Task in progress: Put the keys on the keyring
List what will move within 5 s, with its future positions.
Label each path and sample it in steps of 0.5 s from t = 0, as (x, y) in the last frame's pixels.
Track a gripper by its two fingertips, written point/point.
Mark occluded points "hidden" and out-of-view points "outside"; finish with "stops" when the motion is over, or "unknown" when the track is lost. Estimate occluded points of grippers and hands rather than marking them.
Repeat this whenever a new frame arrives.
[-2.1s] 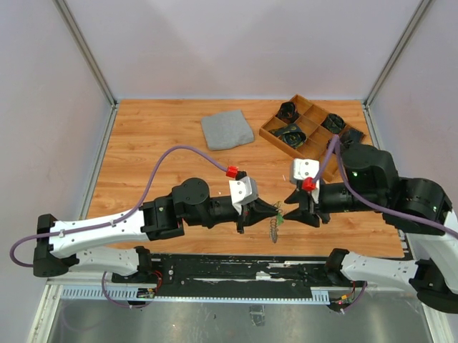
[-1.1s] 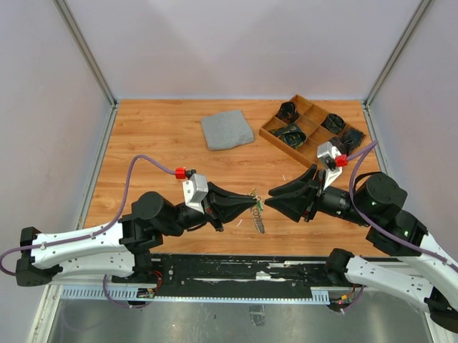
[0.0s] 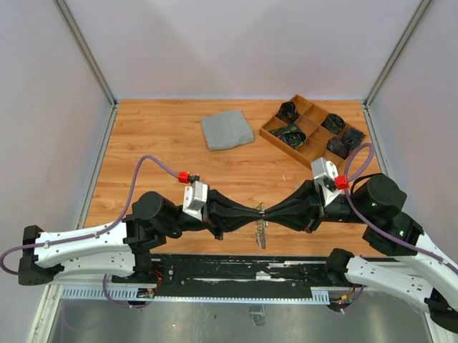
large keyring with yellow sleeve: (260, 226) (260, 227) (266, 224) (275, 224) (284, 228) (282, 229) (279, 227) (276, 224) (265, 223) stops
blue-tagged key: hidden hidden hidden (270, 222) (274, 227) (273, 225) (269, 224) (266, 222) (257, 223) stops
robot's left gripper: (262, 214)/(262, 214) (262, 215)/(262, 215) (262, 209)/(263, 213) (267, 203)/(268, 212) (276, 209)/(278, 219) (279, 212)/(280, 219) (282, 217)/(282, 217) (274, 213)/(274, 213) (262, 213)/(262, 213) stops
robot's right gripper: (263, 216)/(263, 213) (263, 216)/(263, 215) (268, 214)/(268, 213) (278, 215)/(278, 215) (283, 218)/(283, 218) (282, 218)/(282, 218) (283, 217)/(283, 216) (280, 216)/(281, 204) (274, 210)/(275, 201) (270, 223)/(269, 209) (266, 224)/(265, 209)

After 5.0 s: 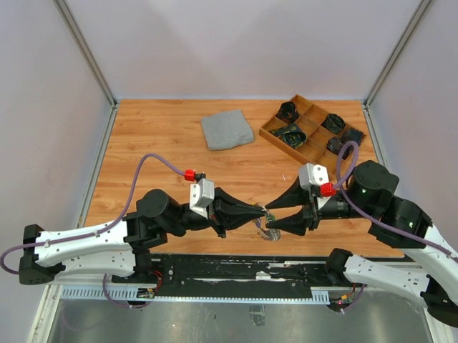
green-tagged key: (270, 218) (273, 217) (272, 213) (272, 210) (271, 207) (271, 204) (273, 204) (273, 206) (276, 205) (280, 205) (280, 207)
robot's left gripper: (264, 211)/(264, 211) (264, 211)/(264, 211) (265, 207)/(265, 207) (266, 206)/(266, 206) (266, 205)/(266, 205) (263, 204)/(263, 204) (266, 207)/(266, 207) (268, 209)/(268, 209) (268, 205)/(268, 205) stops
robot's right gripper: (267, 225)/(266, 209) (282, 213)/(287, 194) (273, 219)/(278, 195) (267, 216)/(274, 191) (268, 205)/(269, 201) (275, 202)/(275, 202) (277, 203)/(277, 202) (274, 205)/(274, 204) (280, 204)/(280, 204) stops

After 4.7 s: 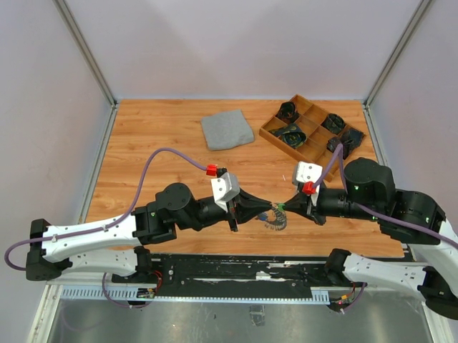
green-tagged key: (280, 207) (280, 208) (280, 208) (279, 209) (277, 209) (275, 209) (272, 209) stops
robot's right gripper: (283, 206)/(283, 206) (283, 207)/(283, 206) (282, 208)/(282, 207) (281, 209)/(281, 208) (281, 211)/(282, 206) (294, 206)/(299, 191) (288, 200)/(296, 188) (281, 209)/(283, 203) (273, 210)/(275, 207) stops

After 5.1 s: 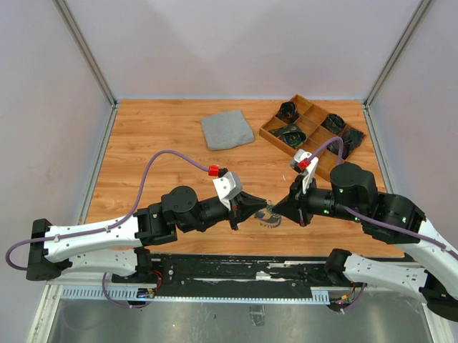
large keyring with yellow sleeve: (269, 214) (269, 214) (269, 215) (270, 217) (266, 239) (270, 252) (273, 258) (273, 258) (273, 258) (274, 256) (273, 245)
green-tagged key: (270, 208) (270, 208) (270, 208) (270, 208) (263, 235) (264, 252) (265, 260) (265, 260) (265, 260) (265, 256) (263, 239)
blue-tagged key: (260, 214) (260, 214) (260, 214) (261, 214) (256, 239) (246, 256) (239, 264) (239, 264) (240, 264) (244, 260) (249, 241)
robot's left gripper: (266, 202)/(266, 202) (266, 202)/(266, 202) (266, 202)/(266, 202) (266, 202)/(266, 202) (264, 199)/(266, 203) (255, 191)/(258, 196) (235, 178)/(240, 182) (225, 174)/(229, 178) stops
robot's right gripper: (273, 208)/(273, 208) (272, 209)/(278, 202) (273, 208)/(274, 205) (275, 207)/(275, 207) (274, 205)/(275, 205) (276, 202)/(277, 200) (258, 254)/(265, 244) (249, 264)/(256, 254) (252, 259)/(255, 255) (253, 254)/(253, 253) (258, 227)/(258, 226)

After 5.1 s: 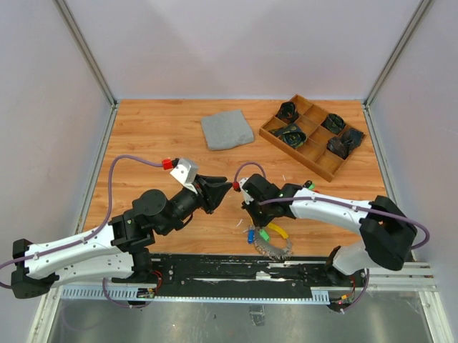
large keyring with yellow sleeve: (272, 241) (258, 228) stops
green-tagged key: (263, 234) (248, 227) (250, 227) hidden hidden hidden (251, 226) hidden hidden hidden hidden
blue-tagged key: (250, 236) (237, 234) (238, 235) (237, 236) (237, 237) hidden (230, 229) stops
robot's left gripper: (226, 178)/(231, 181) (228, 179)/(233, 183) (231, 182)/(236, 186) (216, 177)/(222, 180) (207, 172)/(213, 175) (204, 172)/(210, 175) (204, 171)/(211, 175) (212, 175)/(219, 179) stops
robot's right gripper: (255, 224)/(255, 224) (241, 219)/(245, 214) (257, 220)/(264, 213) (241, 242)/(243, 240) (239, 246)/(240, 245) (229, 235)/(230, 234) (225, 224)/(231, 216) (244, 228)/(254, 220) (247, 238)/(257, 227) (248, 239)/(257, 227) (248, 240)/(254, 230)

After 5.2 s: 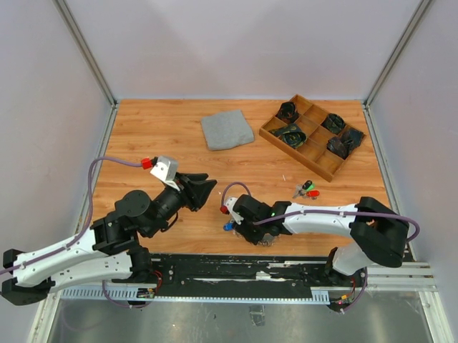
large keyring with yellow sleeve: (256, 231) (258, 229) (252, 217) (254, 198) (265, 182) (271, 181) stops
blue-tagged key: (229, 226) (233, 225) (236, 217) (243, 198) (253, 177) (260, 174) (261, 176) stops
robot's left gripper: (208, 175)/(216, 179) (208, 180)/(216, 184) (212, 180)/(219, 185) (220, 175)/(226, 185) (217, 159)/(226, 173) (236, 169)/(249, 187) (246, 171)/(255, 184) (250, 172)/(259, 183) (254, 172)/(262, 182) (256, 173)/(264, 183) (258, 173)/(265, 182)
robot's right gripper: (248, 238)/(251, 232) (251, 238)/(254, 233) (250, 231)/(252, 225) (253, 207)/(255, 200) (262, 194)/(264, 187) (268, 191)/(270, 183) stops

